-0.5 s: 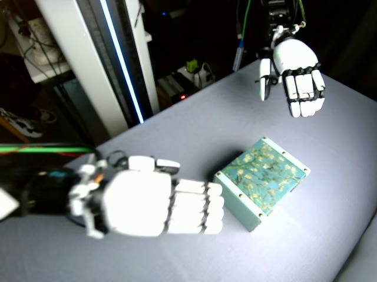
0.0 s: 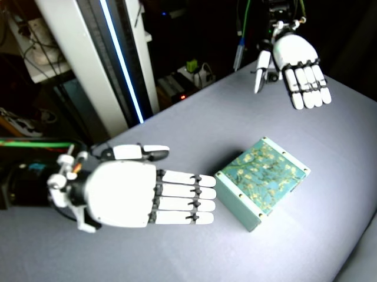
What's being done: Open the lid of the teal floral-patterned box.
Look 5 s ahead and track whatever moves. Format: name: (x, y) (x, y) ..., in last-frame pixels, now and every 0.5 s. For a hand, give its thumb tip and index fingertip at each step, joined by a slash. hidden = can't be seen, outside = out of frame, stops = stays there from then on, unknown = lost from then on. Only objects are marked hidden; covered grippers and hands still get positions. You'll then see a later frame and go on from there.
teal floral-patterned box with hinged lid: (261, 182) (261, 182) (261, 182) (261, 182) (263, 181) (264, 179) (255, 182) stops
left robot hand: (168, 152)/(214, 182) (171, 156)/(217, 182) (175, 161)/(219, 183) (177, 163)/(221, 183) (182, 155)/(228, 180) (191, 152)/(241, 177) (196, 149)/(249, 173) (173, 164)/(219, 184) (166, 162)/(209, 179) (166, 157)/(210, 177) (167, 155)/(211, 177)
right robot hand: (256, 92)/(299, 108) (254, 104)/(291, 124) (251, 116)/(282, 140) (249, 123)/(277, 149) (250, 120)/(282, 147) (251, 115)/(294, 141) (247, 110)/(295, 137) (249, 105)/(290, 130) (253, 112)/(279, 137) (248, 117)/(269, 143) (249, 121)/(270, 147)

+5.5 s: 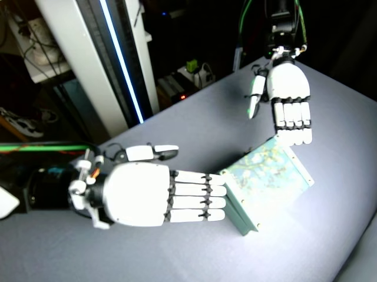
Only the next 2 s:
left robot hand: (177, 151)/(224, 180) (192, 147)/(240, 180) (206, 154)/(255, 196) (217, 167)/(269, 212) (218, 184)/(265, 228)
right robot hand: (251, 118)/(283, 145) (260, 115)/(299, 138) (262, 118)/(310, 140) (276, 127)/(326, 147) (286, 129)/(338, 149)

